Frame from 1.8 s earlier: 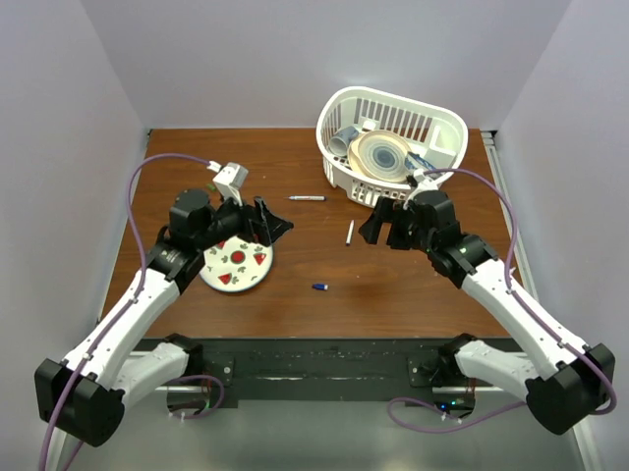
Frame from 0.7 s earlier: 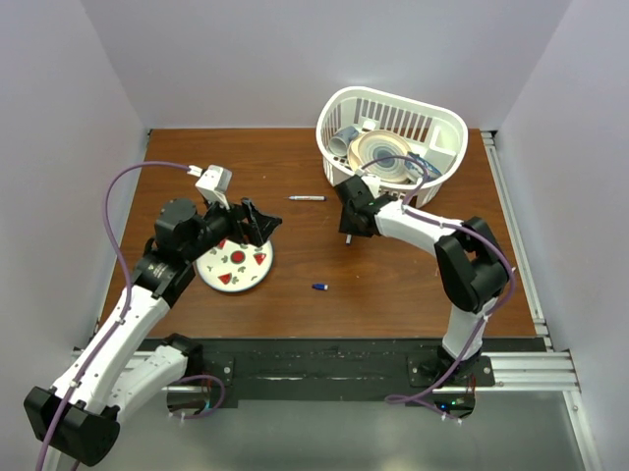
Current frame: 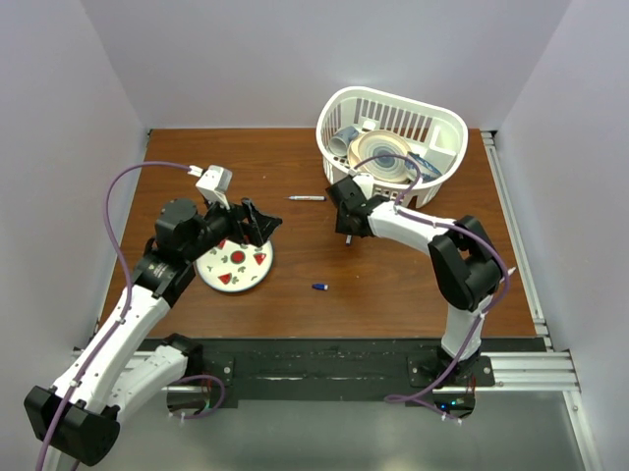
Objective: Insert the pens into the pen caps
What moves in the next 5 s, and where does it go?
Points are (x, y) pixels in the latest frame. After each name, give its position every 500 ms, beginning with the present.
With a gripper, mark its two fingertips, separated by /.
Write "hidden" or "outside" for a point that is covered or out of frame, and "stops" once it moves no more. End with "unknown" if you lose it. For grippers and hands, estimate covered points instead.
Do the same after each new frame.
white pen with blue tip: (350, 233) (350, 233) hidden hidden (335, 247) (331, 252) (331, 250) (336, 250) (378, 253) (403, 257) (415, 259)
robot's left gripper: (253, 210)/(280, 218) (254, 210)/(281, 219) (254, 210)/(281, 219) (255, 212)/(281, 220) (281, 230)/(299, 232) (321, 244)/(333, 245) (336, 244)/(336, 244) (336, 245)/(341, 248) (312, 208)/(323, 222) (334, 271)/(333, 287) (328, 286)/(325, 297)
robot's right gripper: (345, 227)/(357, 228) (346, 230)/(357, 231) (347, 236)/(357, 236) (349, 237)/(349, 237) (344, 257)/(344, 257) (333, 256)/(333, 256) (323, 261)/(328, 260) (321, 267)/(322, 267) (360, 268)/(361, 268) (384, 271)/(385, 271) (398, 269)/(399, 269)

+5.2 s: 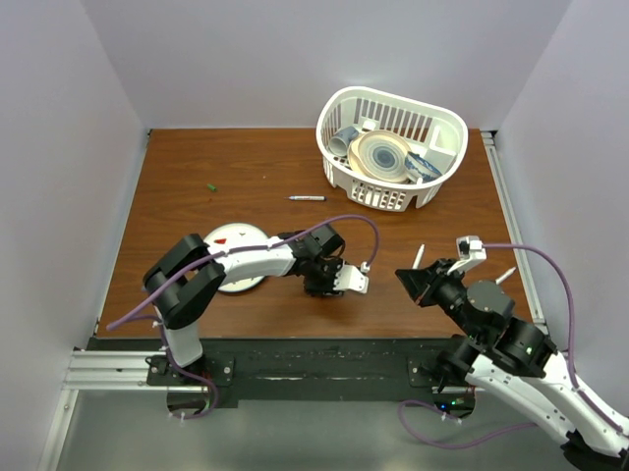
white pen with blue tip: (418, 259) (421, 260) (421, 260) (421, 260) (423, 260) (421, 260) (398, 264) (362, 268) (347, 264) (339, 262) (338, 262)
blue pen cap: hidden hidden (313, 288) (313, 288) (313, 288) (312, 288) (319, 267) (331, 236) (333, 239) stops
robot's left gripper: (327, 282)/(325, 294) (322, 273)/(321, 288) (319, 265)/(324, 281) (310, 257)/(323, 266) (306, 271)/(319, 278) (310, 283)/(318, 287) (324, 280)/(324, 280) (330, 231)/(330, 231) (333, 234)/(333, 234) stops
robot's right gripper: (398, 270)/(400, 270) (401, 270)/(402, 270) (401, 270)/(403, 270) (402, 270)/(403, 270) (403, 270)/(404, 270) (402, 270)/(404, 270) (381, 275)/(383, 275) (340, 284)/(341, 284) (326, 280)/(327, 279) (323, 282)/(323, 281) (322, 284)/(323, 283)

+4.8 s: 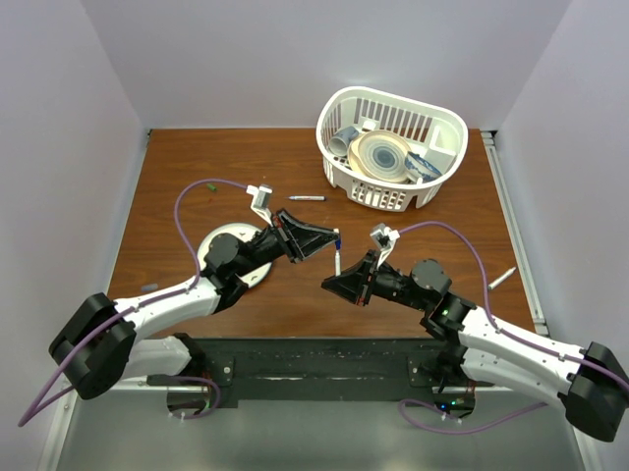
white pen with blue tip: (338, 262) (338, 261) (337, 261) (336, 261) (332, 265) (332, 269) (335, 268) (337, 260) (339, 264) (322, 278) (311, 283)
blue pen cap: (337, 239) (337, 239) (336, 240) (335, 242) (328, 248) (326, 255) (328, 253) (333, 244) (335, 245) (322, 259) (314, 267)
robot's left gripper: (337, 233)/(337, 233) (337, 233)/(337, 233) (336, 234)/(336, 234) (336, 236)/(336, 236) (330, 246)/(330, 246) (327, 254)/(327, 254) (331, 256)/(331, 256) (333, 241)/(333, 241) (336, 248)/(336, 248) (316, 254)/(316, 254) (303, 260)/(319, 260)
robot's right gripper: (322, 283)/(323, 282) (322, 284)/(323, 283) (322, 283)/(322, 281) (323, 279)/(324, 278) (323, 282)/(324, 281) (325, 286)/(326, 285) (333, 286)/(334, 284) (330, 271)/(332, 269) (336, 267)/(351, 260) (351, 277)/(370, 273) (374, 257)/(399, 263)

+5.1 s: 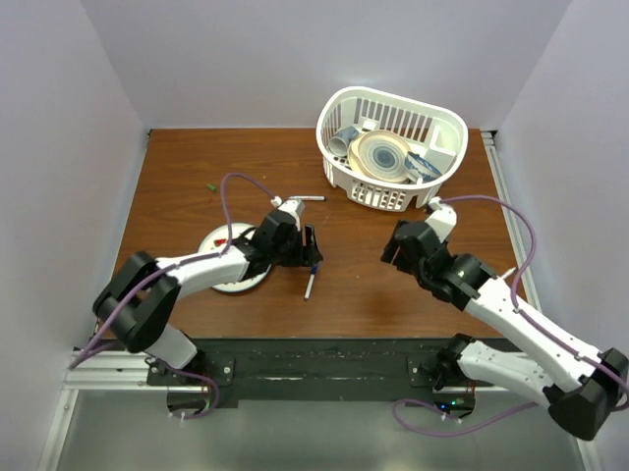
white pen with green tip: (501, 278) (501, 278) (501, 278) (501, 278) (501, 278) (501, 278) (485, 272) (398, 248) (355, 251) (341, 254) (344, 251)
robot's left gripper: (300, 257)/(320, 257) (271, 221)/(302, 230) (252, 224)/(285, 236) (250, 224)/(283, 235) (251, 223)/(284, 234) (254, 223)/(286, 235) (261, 227)/(288, 238) (297, 236)/(319, 243) (327, 237)/(344, 240) (341, 238)/(350, 239) (352, 240)/(353, 240)
robot's right gripper: (388, 247)/(412, 256) (464, 247)/(481, 261) (482, 263)/(496, 275) (481, 265)/(494, 276) (485, 270)/(499, 283) (493, 277)/(503, 289) (485, 273)/(487, 275) (399, 253)/(402, 254) (352, 259)/(354, 259) (340, 260)/(342, 260) (330, 264)/(338, 264)

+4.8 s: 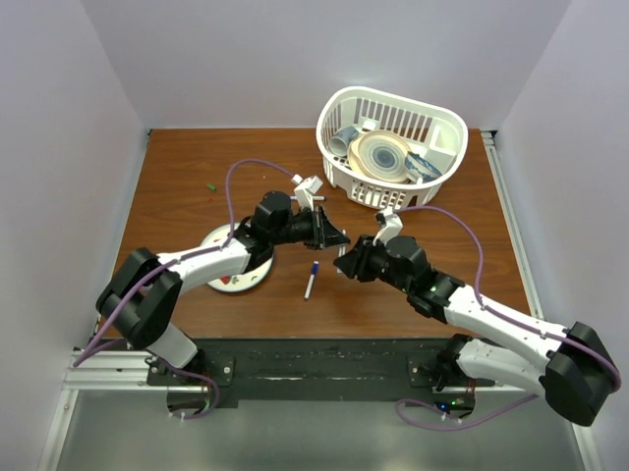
white pen with green tip: (342, 252) (347, 249) (351, 249) (350, 247) (350, 244) (353, 243) (357, 243) (359, 244) (360, 245) (361, 245) (346, 250)
green pen cap: (211, 186) (211, 186) (211, 186) (211, 186) (211, 186) (211, 186) hidden hidden hidden hidden (272, 186)
robot's left gripper: (348, 240)/(349, 240) (353, 241)/(356, 242) (277, 177)/(295, 169) (194, 181)/(213, 162) (198, 191)/(213, 176) (203, 195)/(216, 183) (200, 196)/(209, 189) (193, 196)/(202, 191) (195, 194)/(199, 193) (196, 196)/(196, 196) (247, 189)/(247, 189)
robot's right gripper: (335, 261)/(341, 261) (332, 266)/(333, 266) (335, 264)/(337, 264) (335, 263)/(337, 263) (336, 258)/(339, 257) (339, 259)/(341, 258) (342, 258)/(345, 257) (345, 259)/(347, 259) (345, 259)/(348, 259) (348, 259)/(350, 259) (333, 265)/(335, 265)

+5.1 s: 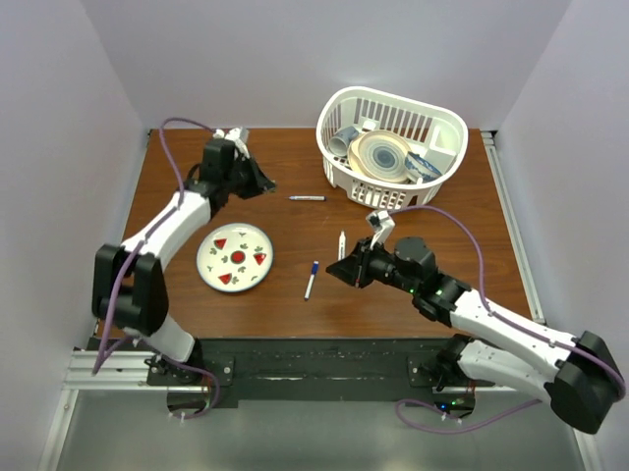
white pen with green tip: (341, 251) (325, 256) (320, 256) (320, 256) (321, 255) (322, 254) (322, 250) (325, 243) (330, 239) stops
green pen cap: (272, 186) (309, 206) (319, 215) (323, 223) (323, 226) (323, 226) (323, 225) (326, 221) (330, 217) (330, 221) (329, 222)
robot's left gripper: (271, 186)/(271, 186) (320, 214)/(320, 214) (319, 215)/(319, 215) (322, 224)/(322, 224) (322, 225)/(322, 225) (322, 225)/(322, 225) (322, 229)/(322, 229) (321, 231)/(330, 233) (330, 215)/(339, 227) (334, 216)/(339, 228) (333, 214)/(337, 223)
robot's right gripper: (328, 268)/(330, 267) (308, 277)/(310, 276) (306, 275)/(308, 274) (307, 274)/(308, 274) (308, 273)/(309, 273) (309, 274)/(310, 273) (309, 271)/(311, 270) (311, 261)/(313, 260) (314, 260)/(316, 258) (314, 265)/(316, 263) (314, 266)/(315, 264)

